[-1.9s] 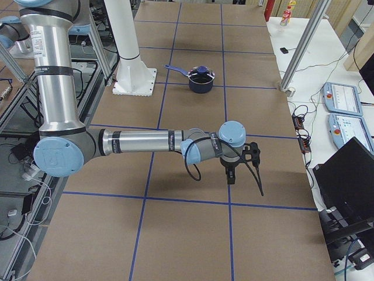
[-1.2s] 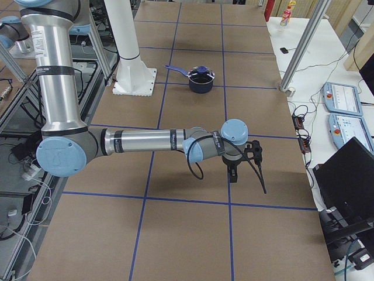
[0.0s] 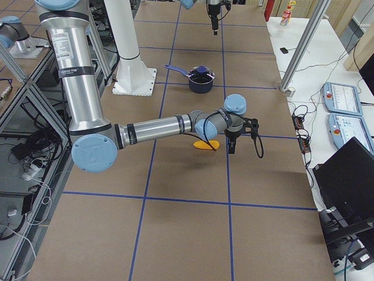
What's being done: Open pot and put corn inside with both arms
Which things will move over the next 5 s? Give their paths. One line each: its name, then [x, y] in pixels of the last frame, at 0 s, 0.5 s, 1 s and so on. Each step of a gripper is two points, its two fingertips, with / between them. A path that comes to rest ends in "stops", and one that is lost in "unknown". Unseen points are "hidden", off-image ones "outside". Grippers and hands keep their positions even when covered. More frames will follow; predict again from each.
robot's left gripper: [214, 29]/[216, 34] [207, 43]/[209, 50] [206, 53]/[209, 60] [203, 59]/[205, 67] [201, 64]/[203, 72] [200, 67]/[202, 75] [200, 67]/[202, 75] [200, 67]/[202, 75] stops
robot's right gripper: [232, 136]/[231, 152] [228, 127]/[227, 142] [222, 131]/[220, 145] [215, 133]/[213, 147] [213, 135]/[211, 148] [212, 136]/[210, 149] [210, 136]/[209, 149] [210, 138]/[209, 148] [210, 139]/[209, 148] [210, 140]/[209, 146] [212, 137]/[212, 142]

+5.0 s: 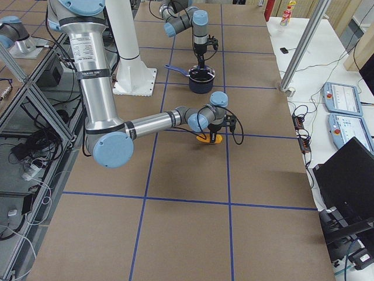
yellow corn cob: [209, 139] [211, 123] [214, 108] [212, 96] [208, 86] [204, 76] [203, 71] stops
glass lid with blue knob: [202, 72] [205, 61] [209, 50] hidden hidden hidden hidden hidden hidden hidden hidden
robot's left gripper: [201, 67]/[202, 72] [203, 56]/[204, 61] [209, 41]/[209, 46] [213, 37]/[212, 42] [214, 31]/[212, 35] [212, 30]/[209, 35] [208, 30]/[205, 34] [205, 29]/[203, 33] [205, 29]/[202, 33] [206, 27]/[202, 33] [206, 23]/[203, 27]
robot's right gripper: [212, 137]/[211, 142] [217, 130]/[217, 135] [219, 108]/[218, 113] [215, 91]/[213, 95] [212, 80]/[210, 84] [207, 74]/[206, 78] [205, 70]/[203, 74] stops

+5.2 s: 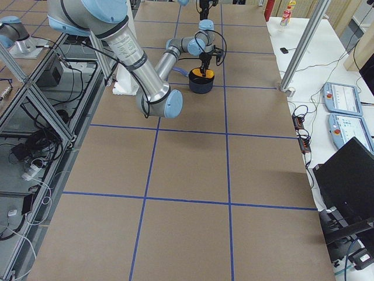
yellow corn cob: [203, 73] [202, 76] [201, 80] stops
robot's left gripper: [206, 21]/[203, 25] [206, 21]/[203, 25] [206, 20]/[203, 25] [209, 16]/[206, 21] [215, 6]/[211, 10] outside/[214, 4] outside/[217, 0] outside/[217, 0] stops
robot's right gripper: [206, 73]/[204, 77] [207, 73]/[205, 77] [210, 68]/[207, 77] [227, 74]/[226, 85] [238, 104]/[241, 117] [238, 131]/[243, 147] [240, 144]/[245, 162] [241, 146]/[246, 164] [240, 141]/[245, 160] [240, 148]/[244, 167] [239, 151]/[243, 169]

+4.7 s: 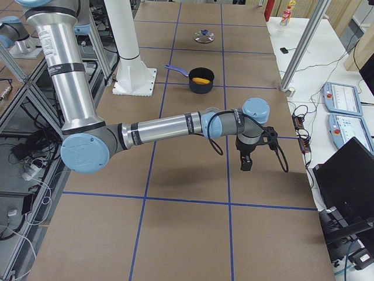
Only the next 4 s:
robot's left gripper: outside/[215, 1] outside/[214, 2] outside/[209, 3] outside/[209, 3] outside/[211, 3] stops
robot's right gripper: [239, 150]/[243, 169] [239, 151]/[242, 169] [238, 151]/[241, 169] [225, 150]/[226, 169] [220, 149]/[221, 168] [220, 149]/[221, 168] [220, 150]/[222, 168] [220, 154]/[221, 173] [220, 156]/[221, 175]

